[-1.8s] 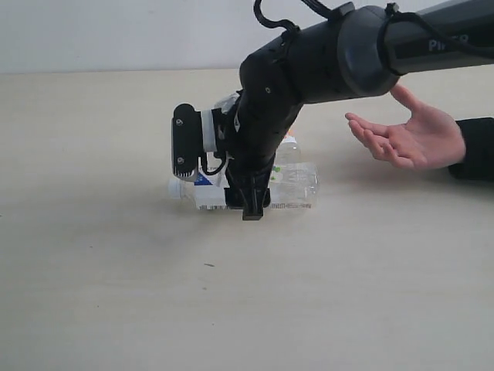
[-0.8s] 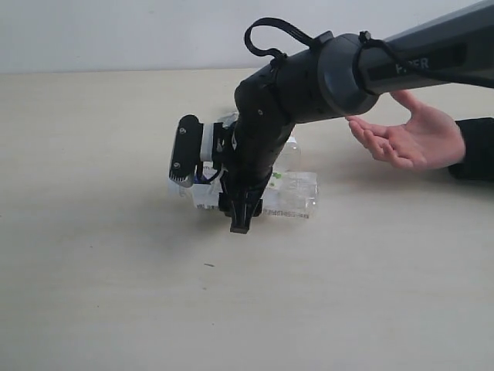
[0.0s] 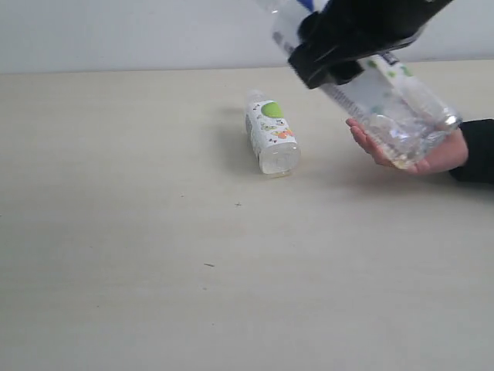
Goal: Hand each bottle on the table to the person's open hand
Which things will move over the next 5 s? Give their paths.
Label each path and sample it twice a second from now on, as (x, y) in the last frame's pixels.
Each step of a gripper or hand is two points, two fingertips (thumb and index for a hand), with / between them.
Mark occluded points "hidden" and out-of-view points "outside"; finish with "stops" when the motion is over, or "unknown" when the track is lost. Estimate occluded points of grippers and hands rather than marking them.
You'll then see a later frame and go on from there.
clear bottle with blue and white label: (366, 83) (416, 123) (428, 139) (421, 146) (421, 148) (421, 147) (421, 146) (421, 145) (423, 144) (428, 142) hidden
person's hand: (391, 94)/(347, 121) (398, 104)/(350, 128) (413, 104)/(353, 126) (428, 104)/(357, 124) (427, 104)/(364, 124) (426, 103)/(365, 123) (422, 94)/(365, 118) (419, 87)/(365, 115) (421, 84)/(367, 114) (426, 80)/(374, 110) outside
robot's right gripper: (305, 79)/(354, 44) (400, 118)/(451, 105) (388, 133)/(436, 119) (382, 141)/(428, 129) (381, 142)/(427, 130) (377, 143)/(431, 129) (373, 144)/(435, 128) (387, 97)/(457, 81) (474, 15)/(480, 14) outside outside

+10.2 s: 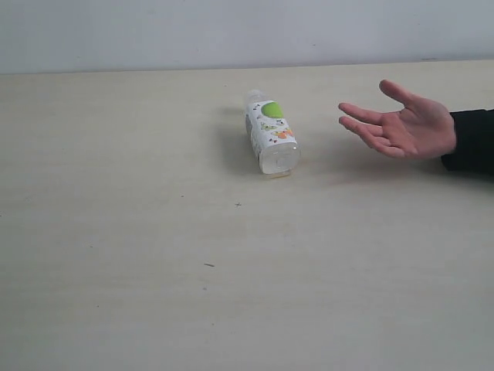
clear bottle with green and orange label: (272, 133) (272, 133) (272, 133) (272, 133) (272, 133) (272, 133) (272, 133) (273, 134) (280, 120) (286, 106) (312, 102)
person's hand: (382, 83)/(340, 106) (382, 84)/(340, 105) (381, 85)/(340, 106) (380, 88)/(340, 107) (379, 91)/(340, 108) (378, 92)/(340, 108) stops
robot's right gripper: outside (285, 53)/(336, 49) (261, 95)/(316, 84) (242, 107)/(293, 96) (236, 116)/(283, 103) (247, 134)/(292, 118) (249, 143)/(292, 126) (254, 142)/(289, 128) (254, 142)/(289, 129) (258, 121)/(295, 107) (281, 82)/(326, 67)

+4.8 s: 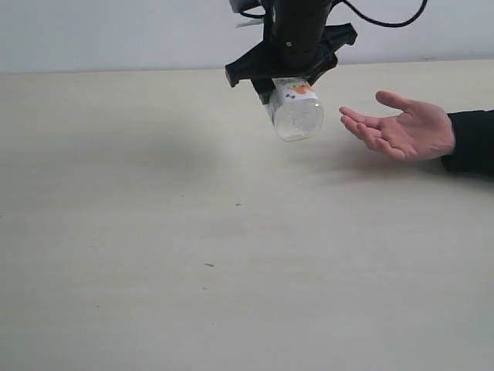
clear bottle with green and orange label: (290, 97) (345, 108) (400, 120) (455, 131) (434, 144) (423, 147) (422, 147) (423, 146) (426, 145) (431, 145) hidden
person's hand: (377, 95)/(340, 109) (381, 97)/(343, 116) (384, 100)/(346, 123) (387, 102)/(349, 131) (396, 105)/(351, 129) (410, 110)/(355, 130) (415, 110)/(362, 125) (417, 109)/(366, 122) (410, 101)/(368, 118) (401, 90)/(372, 114) outside
robot's right gripper: (265, 98)/(306, 84) (335, 21)/(394, 1) (460, 52)/outside (434, 136)/(485, 125) (408, 154)/(453, 143) (398, 154)/(440, 143) (396, 156)/(438, 145) (393, 155)/(441, 143) (416, 110)/(469, 95) outside outside

